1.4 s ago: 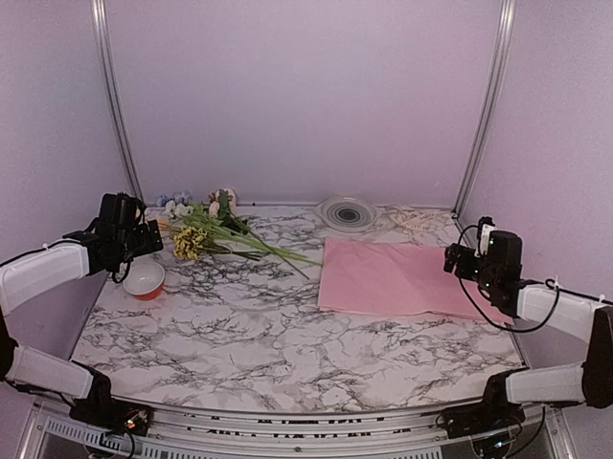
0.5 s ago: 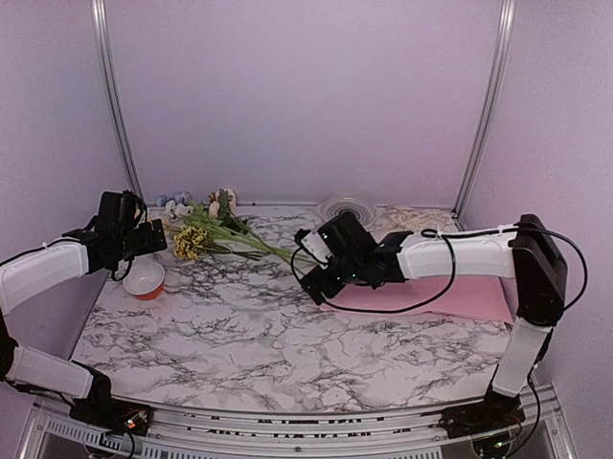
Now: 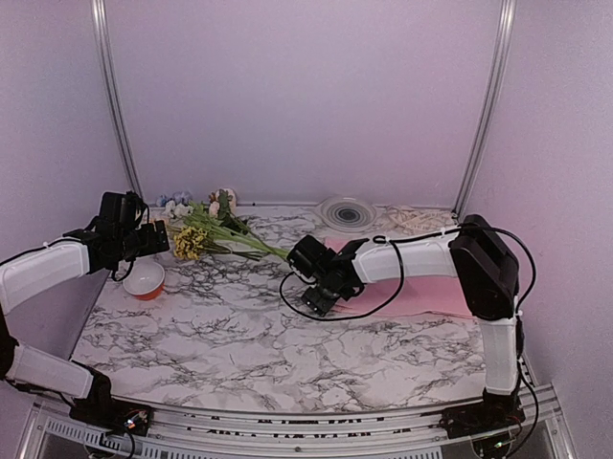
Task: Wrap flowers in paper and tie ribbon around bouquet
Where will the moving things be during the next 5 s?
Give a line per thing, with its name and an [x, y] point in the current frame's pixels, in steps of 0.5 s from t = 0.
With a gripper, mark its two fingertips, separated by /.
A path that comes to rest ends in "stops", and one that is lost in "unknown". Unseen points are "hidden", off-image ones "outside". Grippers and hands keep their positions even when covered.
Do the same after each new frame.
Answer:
pink wrapping paper: [407, 278] [387, 279] [367, 279] [335, 260] [312, 243] [317, 240] [322, 243] [311, 214] [312, 186] [323, 215] [328, 271]
robot's left gripper: [131, 242]/[166, 234] [133, 242]/[167, 234] [143, 240]/[175, 232] [204, 216]/[233, 225] [205, 215]/[236, 232] [205, 227]/[230, 237] [258, 230]/[262, 233] [217, 206]/[217, 207] [214, 230]/[214, 230] [236, 213]/[236, 213] [232, 260]/[232, 260]
robot's right gripper: [317, 303]/[336, 280] [336, 289]/[336, 288] [318, 241]/[318, 241] [299, 162]/[299, 162] [310, 147]/[310, 147] [357, 112]/[358, 112] [357, 116]/[357, 115] [388, 99]/[388, 99] [429, 62]/[429, 62] [393, 72]/[393, 72] [348, 169]/[363, 160]

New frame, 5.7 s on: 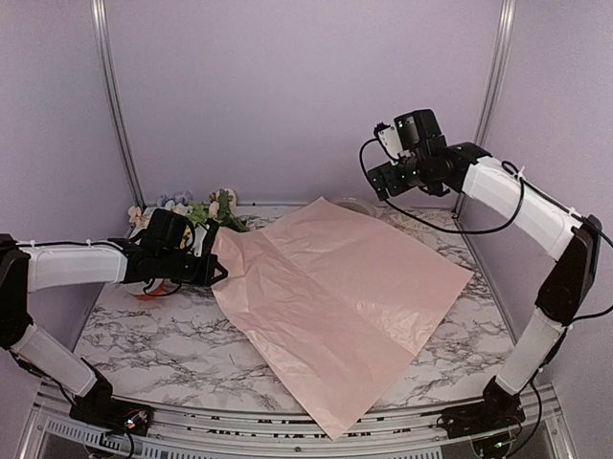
pink wrapping paper: [337, 301] [337, 306] [361, 302] [368, 301] stops
yellow flower bunch: [205, 246] [205, 246] hidden hidden [205, 246] [204, 247] [202, 252] [198, 252] [208, 204] [258, 175] [276, 176]
robot's left gripper: [226, 274]/[226, 274] [234, 286]/[234, 286] [260, 277]/[260, 277] [239, 245]/[262, 251] [198, 238]/[221, 228] [197, 250]/[224, 234] [197, 253]/[217, 242] [191, 255]/[192, 254] [201, 202]/[203, 201] [257, 181]/[258, 180] [263, 186]/[265, 186]
robot's right gripper: [375, 184]/[410, 168] [398, 279]/[430, 272] [433, 287]/[465, 294] [445, 267]/[475, 276] [430, 239]/[461, 243] [429, 242]/[459, 245] [428, 245]/[459, 247] [428, 243]/[459, 246] [390, 235]/[416, 231] [268, 235]/[285, 215] [269, 238]/[271, 235]

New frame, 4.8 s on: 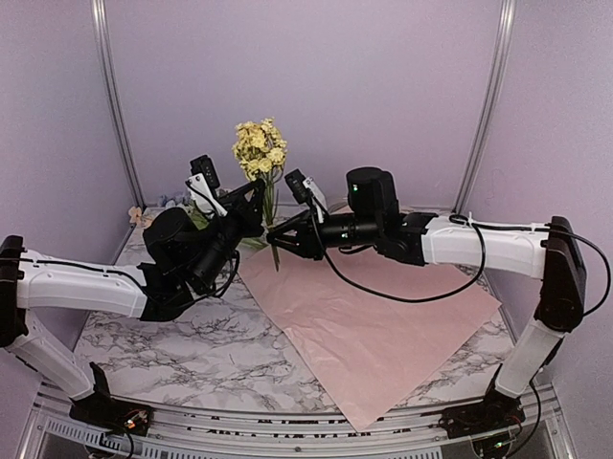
yellow flower bunch: [263, 173] [303, 181] [325, 205] [335, 239] [344, 268] stops
white flower stem: [228, 230] [228, 230] [228, 230] [228, 230] [228, 230] [228, 230] [228, 230] [224, 223] [193, 211] [195, 164] [210, 160]
robot's left gripper: [262, 184]/[264, 183] [256, 194]/[274, 189] [219, 220]/[260, 215] [196, 230]/[229, 220] [202, 226]/[229, 217] [210, 232]/[233, 222] [221, 241]/[240, 230] [223, 239]/[224, 239] [183, 211]/[184, 210] [196, 167]/[197, 167] [219, 167]/[220, 167]
robot's right gripper: [269, 237]/[272, 233] [280, 236]/[280, 235] [357, 271]/[358, 271] [356, 288]/[368, 289] [349, 246]/[364, 244] [279, 209]/[290, 206] [274, 235]/[284, 232] [278, 239]/[289, 235] [281, 237]/[290, 233] [233, 245]/[241, 231] [227, 238]/[230, 234]

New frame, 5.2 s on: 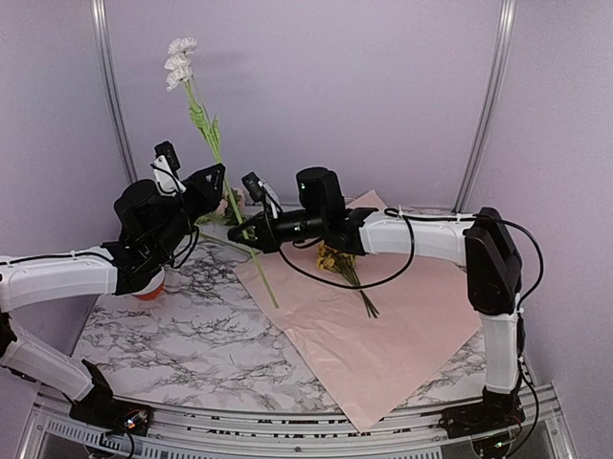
white flower stem: [216, 159] [347, 187] [365, 238] [360, 251] stops
peach flower stem: [185, 231] [185, 231] [185, 231] [185, 231] [183, 232] [182, 234] [177, 245] [173, 254] [190, 214] [239, 195] [300, 207]
robot's left gripper: [218, 171]/[224, 167] [201, 208]/[235, 194] [196, 210]/[233, 197] [199, 215]/[232, 204] [203, 239]/[233, 237] [185, 246]/[215, 245] [181, 263]/[198, 259] [188, 267]/[189, 267] [189, 221]/[190, 220] [240, 190]/[241, 189] [240, 196]/[257, 191]
robot's right gripper: [232, 235]/[232, 235] [350, 243]/[351, 243] [369, 285]/[371, 285] [367, 275]/[379, 276] [344, 250]/[357, 248] [346, 254]/[359, 251] [350, 257]/[363, 254] [354, 255]/[367, 252] [327, 240]/[341, 235] [239, 237]/[253, 221] [252, 232]/[253, 231]

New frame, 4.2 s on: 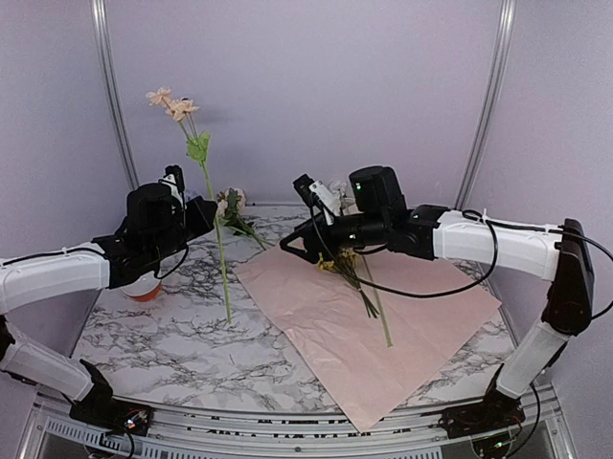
peach flower stem: [202, 187] [263, 200] [324, 212] [369, 233] [372, 252] stops
pink rose with dark leaves: [244, 225] [244, 225] [244, 225] [244, 225] [244, 225] [244, 225] [245, 225] [226, 237] [202, 254] [198, 212] [208, 153]
blue flower stem: [215, 221] [215, 221] [215, 221] [215, 221] [215, 221] [215, 221] [215, 221] [206, 229] [192, 241] [186, 245] [186, 245]
robot's left gripper: [213, 205]/[214, 205] [249, 187]/[250, 187] [230, 206]/[266, 202] [203, 238]/[242, 255] [189, 221]/[227, 225] [214, 227]/[241, 224] [238, 243]/[260, 239] [229, 250]/[235, 249] [198, 269]/[199, 269] [194, 244]/[196, 244] [205, 180]/[206, 179]
robot's right gripper: [282, 245]/[296, 233] [240, 235]/[247, 228] [294, 241]/[295, 240] [387, 277]/[388, 277] [375, 284]/[388, 282] [338, 224]/[352, 220] [322, 248]/[334, 243] [324, 245]/[337, 240] [330, 246]/[344, 240] [324, 245]/[338, 239] [275, 217]/[285, 208]

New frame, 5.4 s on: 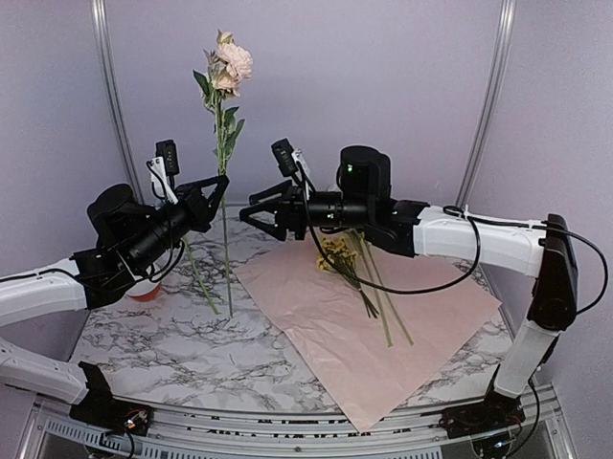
pink rose with dark leaves: [225, 140] [238, 139] [272, 149] [339, 213] [350, 251] [350, 257] stops
blue flower stem: [186, 245] [186, 245] [186, 245] [186, 245] [186, 245] [187, 246] [188, 248] [189, 250] [206, 220] [227, 178] [248, 137]
robot's left gripper: [226, 179]/[227, 179] [240, 181]/[241, 181] [218, 191]/[248, 185] [209, 223]/[250, 219] [196, 241]/[235, 235] [181, 264]/[215, 258] [186, 271]/[202, 265] [191, 274]/[192, 273] [189, 213]/[190, 212] [210, 197]/[212, 197] [241, 205]/[242, 205]
robot's right gripper: [240, 217]/[249, 204] [226, 230]/[229, 226] [274, 221]/[275, 221] [356, 267]/[357, 267] [360, 279]/[367, 277] [359, 267]/[367, 265] [355, 268]/[363, 265] [357, 263]/[365, 260] [325, 212]/[334, 208] [296, 180]/[302, 175] [238, 188]/[245, 176]

